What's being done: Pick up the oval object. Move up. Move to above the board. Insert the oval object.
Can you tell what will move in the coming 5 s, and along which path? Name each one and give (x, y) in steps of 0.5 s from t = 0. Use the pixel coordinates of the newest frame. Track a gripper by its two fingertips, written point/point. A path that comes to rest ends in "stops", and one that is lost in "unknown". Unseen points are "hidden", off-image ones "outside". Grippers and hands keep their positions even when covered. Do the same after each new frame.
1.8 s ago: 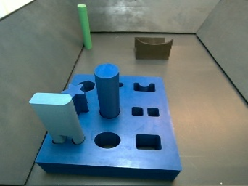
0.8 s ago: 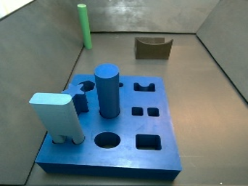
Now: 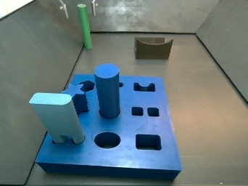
green oval peg: (85, 26) (84, 26) (84, 26) (84, 26) (84, 22) (83, 16) (83, 9) (83, 3) hidden hidden hidden
gripper: (93, 16)/(70, 18) (87, 18)/(77, 20) (88, 18)/(78, 19) (88, 18)/(78, 19) (88, 11)/(78, 12) (86, 1)/(76, 3) outside outside outside stops

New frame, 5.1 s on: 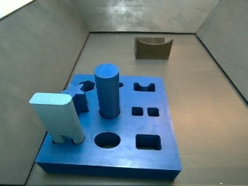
green oval peg: hidden hidden hidden hidden hidden hidden (86, 2) (97, 7) (111, 13) (116, 15) (115, 21)

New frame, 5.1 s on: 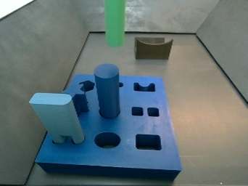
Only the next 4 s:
green oval peg: (115, 22) (114, 35) (114, 48) (112, 65) (108, 93) (102, 98) (96, 103) (98, 105) (99, 104)
gripper: outside outside (128, 26)/(96, 18) (124, 62)/(104, 48) (115, 95)/(107, 77) (113, 97)/(109, 79) (89, 108)/(94, 87) (93, 114)/(99, 92) (87, 106)/(93, 85)

